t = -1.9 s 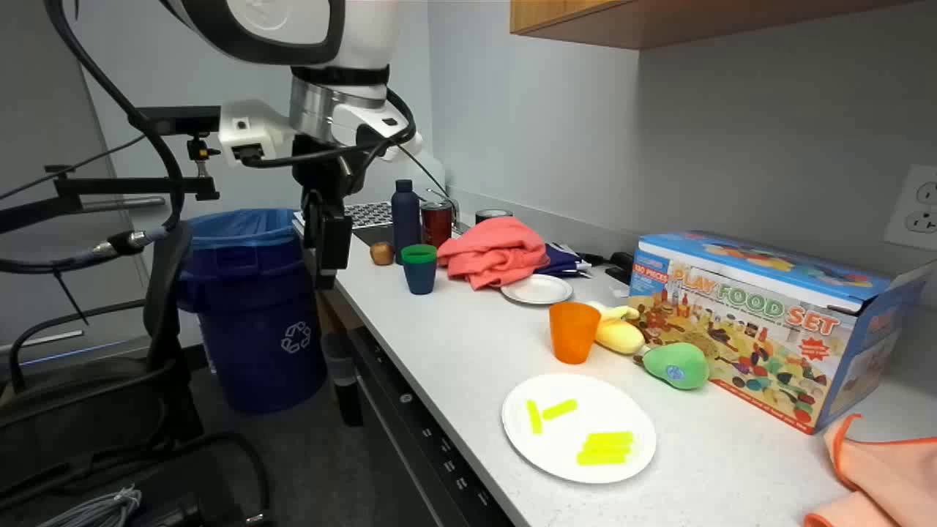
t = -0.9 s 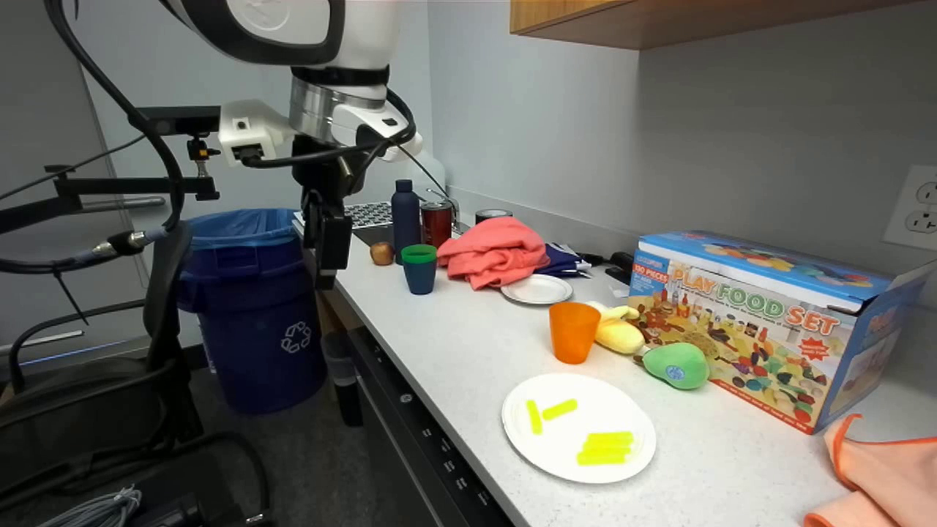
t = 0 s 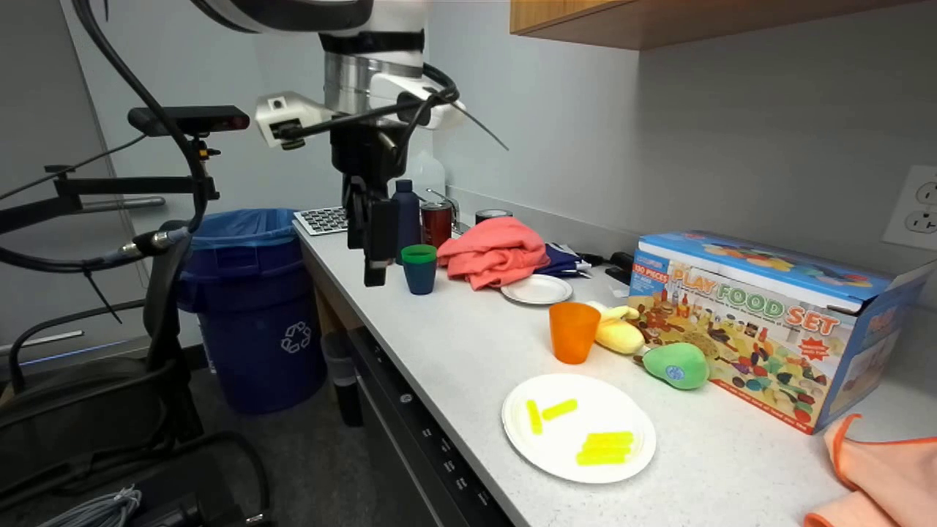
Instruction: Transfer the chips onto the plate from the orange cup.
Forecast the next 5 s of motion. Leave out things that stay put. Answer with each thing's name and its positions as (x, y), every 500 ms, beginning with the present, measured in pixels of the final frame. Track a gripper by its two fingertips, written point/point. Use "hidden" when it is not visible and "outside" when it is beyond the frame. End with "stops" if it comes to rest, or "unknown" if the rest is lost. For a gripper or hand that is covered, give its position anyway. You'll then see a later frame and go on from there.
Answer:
gripper: (375, 283)/(358, 250) (468, 253)/(437, 230) (499, 246)/(467, 224) (503, 245)/(470, 224) (543, 259)/(507, 238) (581, 275)/(541, 257) (574, 288)/(538, 268) (563, 309)/(528, 289) (569, 328)/(531, 310) (572, 324)/(546, 313) (564, 316)/(561, 314)

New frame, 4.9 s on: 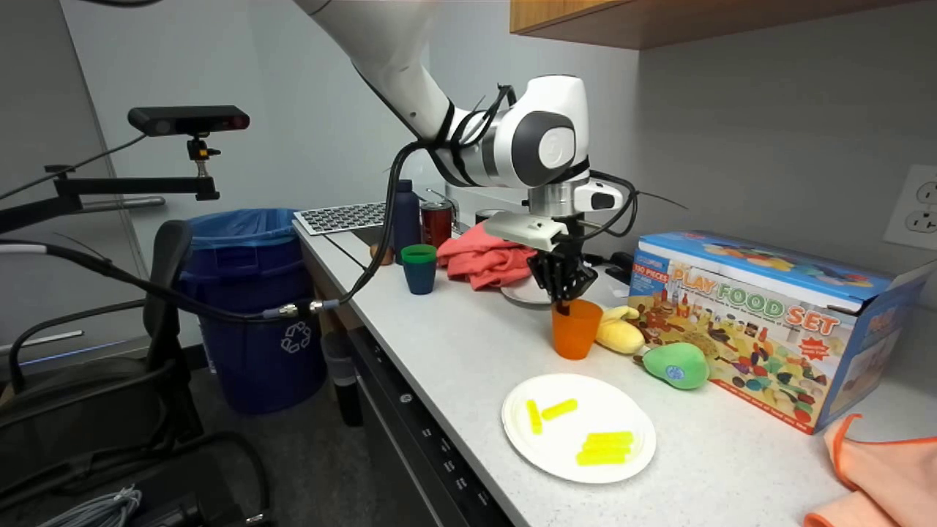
orange plastic cup: (575, 328) (580, 324) (578, 316) (547, 286) (515, 256) (497, 267) (484, 274) stops
gripper: (565, 317)/(559, 315) (566, 313)/(564, 312) (566, 303)/(564, 302) (537, 258)/(535, 257) (505, 244)/(503, 244) (486, 255)/(484, 254) (474, 261)/(473, 260) stops

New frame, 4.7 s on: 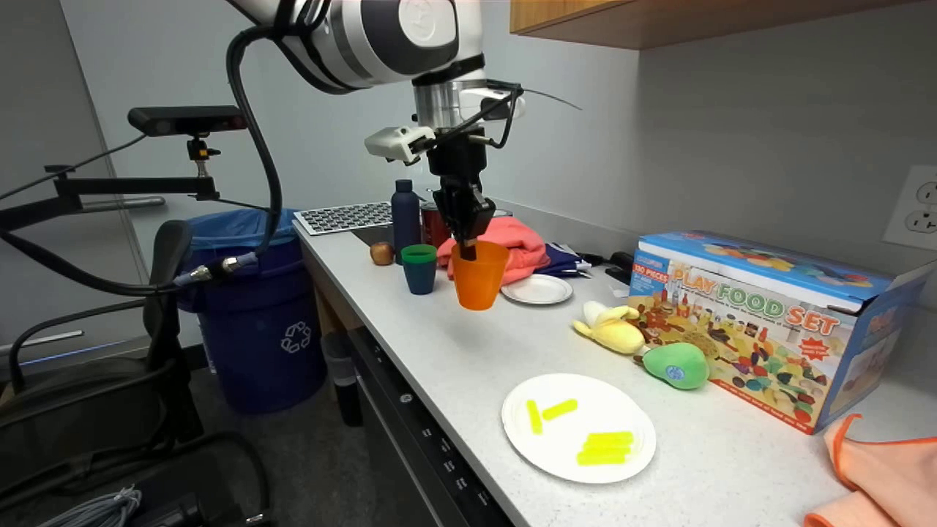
orange plastic cup: (479, 274) (479, 276) (479, 279) (490, 277) (505, 279) (505, 269) (504, 256) (504, 256) (509, 258) (535, 259) (560, 252)
yellow toy chips: hidden hidden hidden hidden hidden hidden (511, 268) (512, 271) (516, 274) (549, 306) (601, 427)
gripper: (470, 260)/(468, 259) (470, 261)/(468, 260) (471, 264)/(470, 263) (484, 262)/(482, 260) (501, 262)/(500, 260) (506, 259)/(505, 256) (507, 237)/(507, 234) (513, 227)/(514, 224) (520, 242)/(522, 239) (552, 242)/(554, 239) (578, 236)/(580, 233)

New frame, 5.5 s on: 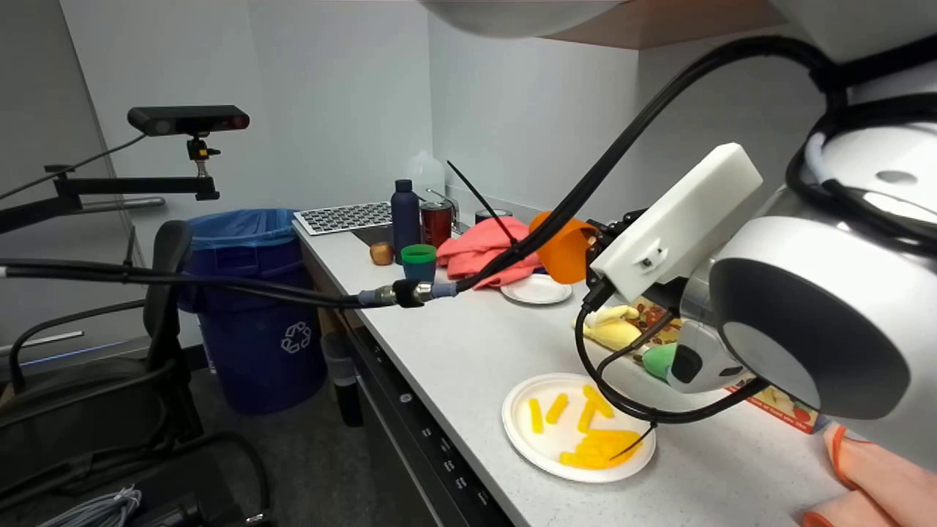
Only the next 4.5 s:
orange plastic cup: (564, 246) (541, 283) (505, 291) (514, 295) (524, 299) (526, 305) (515, 316) (511, 327) (508, 337) (505, 344)
gripper: (582, 237)/(584, 235) (555, 271)/(557, 269) (510, 279)/(511, 277) (501, 296)/(501, 294) (513, 296)/(512, 295) (515, 290)/(513, 289) (503, 303)/(502, 302) (497, 319)/(496, 318) (500, 325)/(488, 317) (506, 306)/(475, 291)

